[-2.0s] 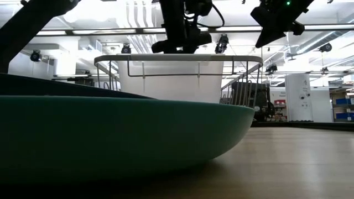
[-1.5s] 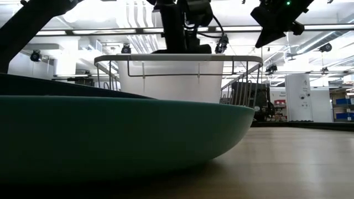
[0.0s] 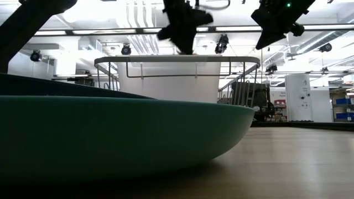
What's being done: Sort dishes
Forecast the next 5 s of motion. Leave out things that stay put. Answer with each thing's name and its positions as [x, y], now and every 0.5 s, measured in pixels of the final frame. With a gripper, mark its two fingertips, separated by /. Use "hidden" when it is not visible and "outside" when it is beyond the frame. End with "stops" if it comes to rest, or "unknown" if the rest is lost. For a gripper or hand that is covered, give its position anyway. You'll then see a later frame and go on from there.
pink plate: [191, 81] [198, 62] [186, 58] [160, 77] hidden hidden hidden hidden hidden hidden hidden
robot's left gripper: [189, 58]/[189, 58] [205, 39]/[205, 39] [181, 27]/[181, 27] [161, 49]/[161, 49] [149, 67]/[149, 67] [143, 74]/[143, 74] [140, 69]/[140, 69] [126, 68]/[126, 68] [124, 70]/[124, 70] [120, 74]/[120, 74] [118, 77]/[118, 77]

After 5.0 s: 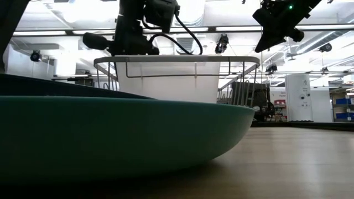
robot's left gripper: [118, 77]/[118, 77] [117, 77]/[117, 77] [119, 77]/[117, 77] [123, 75]/[117, 76] [127, 73]/[117, 74] [171, 34]/[166, 33] [178, 44]/[171, 43] [180, 70]/[174, 70] [182, 83]/[176, 82] [182, 88]/[176, 88] [182, 89]/[175, 88]

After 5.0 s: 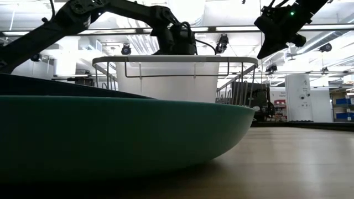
robot's left gripper: [182, 89]/[175, 88] [181, 89]/[178, 88] [178, 87]/[178, 87] [176, 67]/[176, 67] [170, 44]/[170, 44] [164, 32]/[164, 32] [157, 44]/[157, 44] [155, 54]/[155, 54] [156, 59]/[156, 59] [160, 64]/[160, 64] [161, 66]/[162, 68]

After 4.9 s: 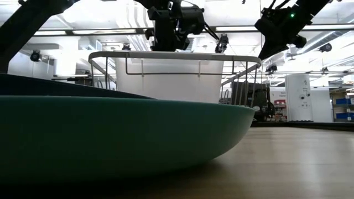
robot's left gripper: [161, 66]/[162, 68] [160, 64]/[161, 69] [161, 59]/[163, 64] [166, 65]/[169, 70] [166, 61]/[170, 68] [165, 55]/[168, 63] [154, 47]/[158, 51] [129, 41]/[128, 40] [122, 58]/[122, 58] [120, 77]/[120, 77] [126, 79]/[126, 79]
robot's right gripper: [259, 60]/[259, 60] [259, 60]/[259, 60] [259, 60]/[259, 60] [259, 60]/[259, 60] [259, 60]/[259, 60] [259, 60]/[259, 60] [260, 66]/[260, 66] [260, 68]/[260, 68] stops

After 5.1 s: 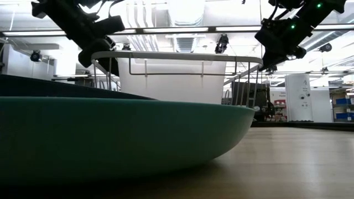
wire dish rack with white caddy: [177, 92] [175, 93] [174, 94] [173, 94] [172, 94] [168, 95] [166, 95] stops
robot's left gripper: [126, 79]/[126, 79] [125, 82]/[125, 82] [123, 81]/[123, 81] [130, 68]/[130, 68] [117, 77]/[117, 77] [117, 81]/[117, 81] [125, 56]/[125, 56] [128, 13]/[128, 13] [87, 19]/[87, 19] [44, 57]/[44, 57] [28, 63]/[27, 61]
robot's right gripper: [259, 70]/[259, 70] [259, 70]/[259, 70] [259, 70]/[259, 70] [260, 73]/[260, 73] [261, 75]/[261, 75] [261, 75]/[261, 75] [265, 74]/[265, 74] [261, 53]/[261, 53] [256, 29]/[256, 29] [266, 20]/[266, 20] [263, 33]/[263, 33]

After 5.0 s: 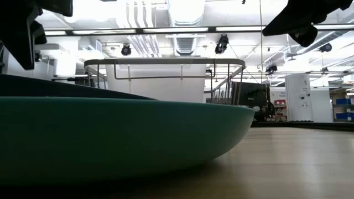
dark blue plate: [55, 103] [55, 103] [59, 103] [51, 74] [51, 69] [46, 92] [62, 66] [70, 56] [80, 36] [91, 0] [144, 0]
robot's left gripper: [28, 63]/[27, 61] [35, 70]/[35, 63] [27, 89]/[26, 85] [31, 99]/[31, 96] [25, 105]/[24, 104] [43, 82]/[43, 81] [76, 48]/[76, 48] [88, 36]/[88, 36] [99, 21]/[99, 21] outside outside

